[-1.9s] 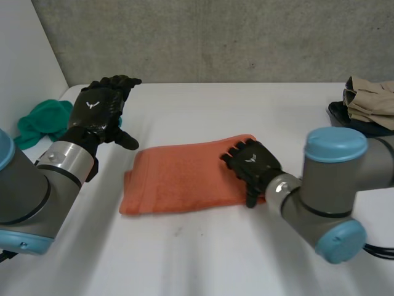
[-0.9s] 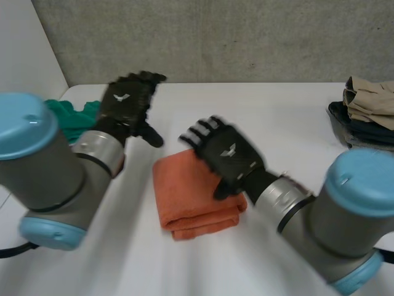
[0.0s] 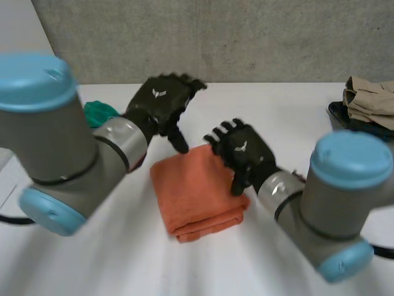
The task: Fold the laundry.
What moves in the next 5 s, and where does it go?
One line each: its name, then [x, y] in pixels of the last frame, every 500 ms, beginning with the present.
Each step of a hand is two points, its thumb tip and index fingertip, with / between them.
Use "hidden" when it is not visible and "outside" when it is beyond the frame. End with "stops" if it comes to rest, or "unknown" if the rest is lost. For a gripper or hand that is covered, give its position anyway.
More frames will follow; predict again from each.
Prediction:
orange towel: [198, 192] [198, 192] [196, 168] [194, 144] [297, 115] [378, 92] stops
green towel: [67, 123] [67, 123] [67, 123] [67, 123] [67, 123] [67, 123] [67, 123] [67, 123] [67, 123] [138, 156] [212, 190]
left robot hand: [185, 150]/[205, 87] [201, 149]/[235, 81] [198, 145]/[231, 78] [195, 142]/[227, 75] [198, 136]/[228, 69] [202, 132]/[233, 64] [146, 106]/[164, 38] [59, 97]/[64, 44] [64, 127]/[71, 105] [133, 157]/[147, 127] [196, 190]/[216, 146]
right robot hand: [236, 192]/[206, 138] [220, 231]/[184, 184] [216, 189]/[191, 151] [213, 147]/[197, 117] outside outside outside [265, 192]/[230, 138] [276, 220]/[240, 169] [286, 201]/[262, 145] [293, 186]/[278, 126]

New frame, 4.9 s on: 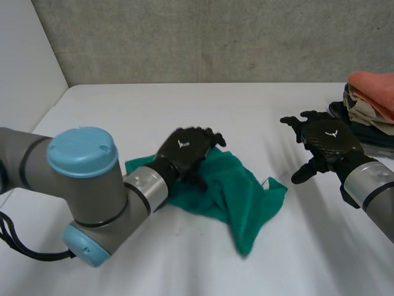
green towel: [212, 190] [212, 189] [218, 170] [225, 149] [215, 166] [206, 183] [200, 193] [195, 189] [182, 181] [175, 169] [187, 136]
left robot hand: [204, 188]/[223, 144] [156, 198]/[175, 155] [146, 170]/[161, 139] [143, 138]/[153, 118] [159, 159]/[174, 135] [175, 180]/[194, 152] [185, 190]/[205, 165] [168, 177]/[186, 152] [125, 157]/[141, 123] [80, 139]/[92, 107] [55, 106]/[62, 81]
right robot hand: [294, 180]/[282, 120] [288, 217]/[258, 159] [288, 179]/[262, 135] [289, 129]/[271, 101] [287, 157]/[262, 119] [285, 184]/[253, 138] [283, 200]/[250, 149] [275, 191]/[238, 145] [255, 169]/[221, 137] [263, 146]/[243, 127] [333, 98]/[317, 79]

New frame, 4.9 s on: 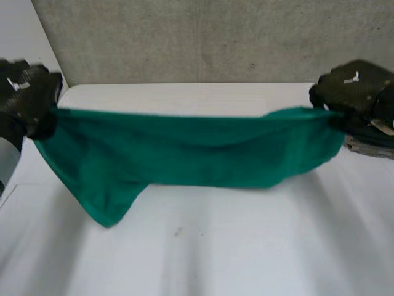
green towel: [185, 153] [196, 81] [193, 102] [199, 123] [204, 137] [195, 126] [197, 110] [191, 90] [196, 153] [209, 166] [212, 164]
left robot hand: [49, 131]/[57, 103] [71, 28]/[79, 12] [101, 107]/[107, 85] [107, 142]/[114, 117] [103, 155]/[112, 129] [68, 119]/[78, 93] [67, 80]/[76, 57] [80, 90]/[88, 65] [84, 203]/[98, 180] [106, 172]/[117, 151] [130, 135]/[140, 94]
right robot hand: [334, 123]/[315, 103] [329, 17]/[321, 1] [295, 105]/[283, 82] [286, 147]/[275, 125] [286, 159]/[278, 144] [350, 99]/[335, 80] [343, 56]/[331, 33] [303, 76]/[294, 53] [333, 169]/[311, 148] [323, 155]/[307, 136] [307, 141]/[295, 107]

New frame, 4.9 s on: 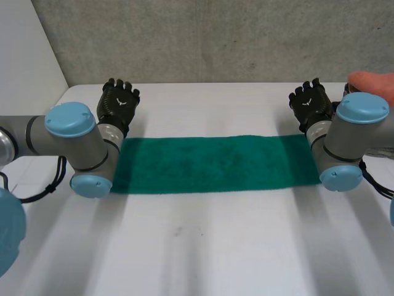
green towel: [212, 164] [212, 164] [266, 171] [237, 173] [209, 174] [194, 178] [189, 179] [189, 179] [189, 179] [186, 173] [185, 147]
left robot hand: [126, 128]/[137, 92] [143, 163]/[152, 103] [141, 162]/[150, 102] [136, 158]/[143, 97] [131, 154]/[137, 92] [133, 141]/[139, 76] [169, 163]/[175, 105] [174, 161]/[190, 102] [194, 163]/[221, 100] [186, 160]/[213, 98] [178, 150]/[203, 86]
right robot hand: [303, 129]/[292, 96] [322, 190]/[306, 152] outside outside [270, 199]/[254, 173] [209, 207]/[180, 168] [204, 176]/[188, 117] [226, 184]/[203, 131] [221, 211]/[199, 167] [213, 194]/[192, 159] [208, 144]/[190, 115]

